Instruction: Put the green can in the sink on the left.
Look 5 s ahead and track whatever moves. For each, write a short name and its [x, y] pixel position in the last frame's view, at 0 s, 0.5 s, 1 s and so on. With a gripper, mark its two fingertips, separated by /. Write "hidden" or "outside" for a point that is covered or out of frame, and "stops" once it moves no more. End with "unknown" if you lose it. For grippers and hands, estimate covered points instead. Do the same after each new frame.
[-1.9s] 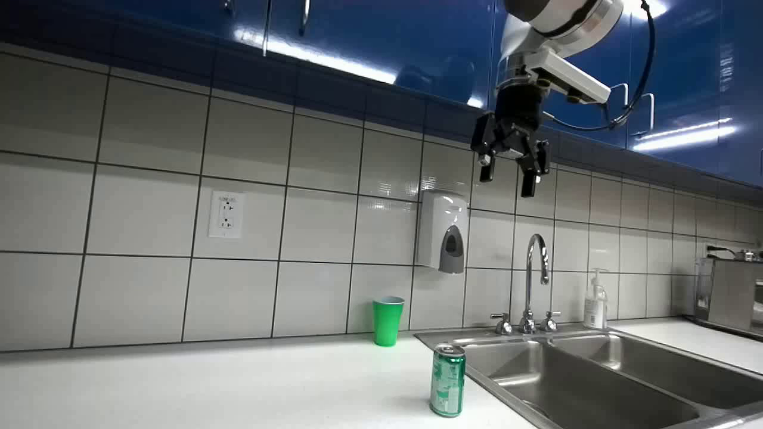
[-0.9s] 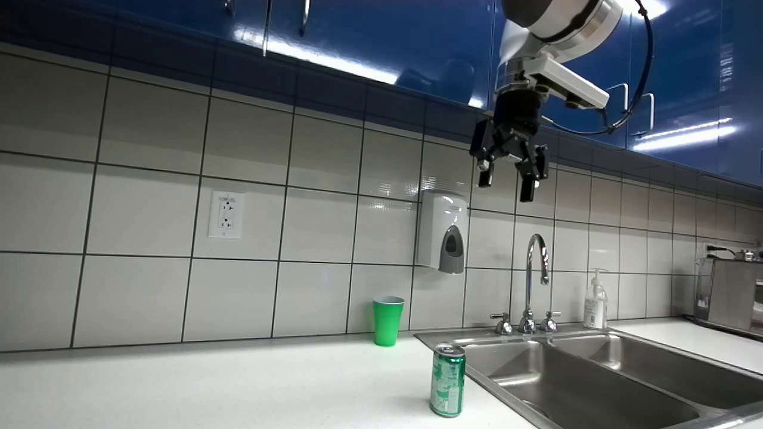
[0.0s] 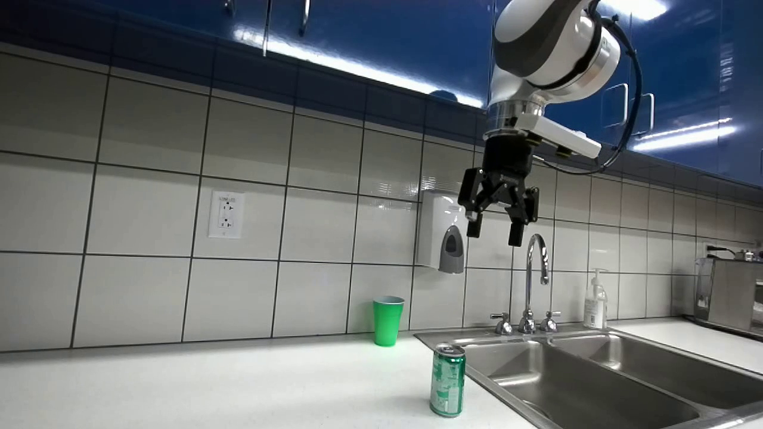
gripper: [512, 245]/[476, 238] [510, 273]/[474, 269] [502, 303]/[465, 302] [491, 327]/[455, 330] [488, 345]/[452, 349] [489, 363]/[453, 370] [479, 367]/[445, 375] [477, 378]/[443, 387] [468, 382]/[443, 388] [467, 381]/[443, 387] [468, 375]/[444, 381]

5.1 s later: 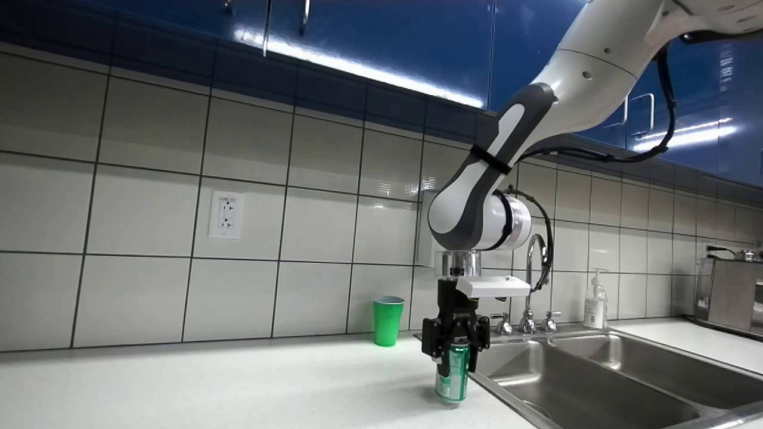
green soda can: [452, 369] [473, 354] [498, 348] [524, 345] [550, 343] [557, 357] [568, 374] [578, 399] [576, 415] [578, 426] [580, 428]
gripper: [468, 373]/[444, 379] [484, 358]/[460, 362] [517, 346]/[493, 348] [547, 343]/[523, 344] [565, 348]/[542, 349] [572, 361]/[550, 363] [583, 378]/[561, 380] [594, 404]/[572, 406] [589, 417]/[568, 420] outside outside

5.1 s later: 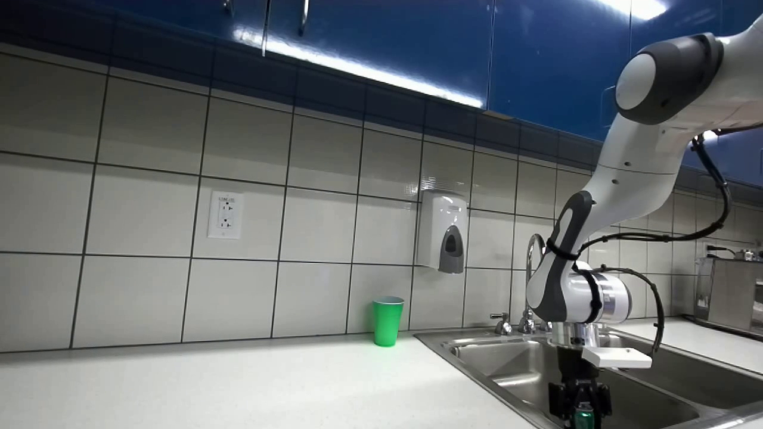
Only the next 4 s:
gripper: outside outside [589, 428]/outside [571, 385]/[544, 388] [564, 349]/[538, 351] [552, 337]/[527, 336] [546, 324]/[522, 321] [564, 336]/[538, 333] [596, 357]/[569, 355]

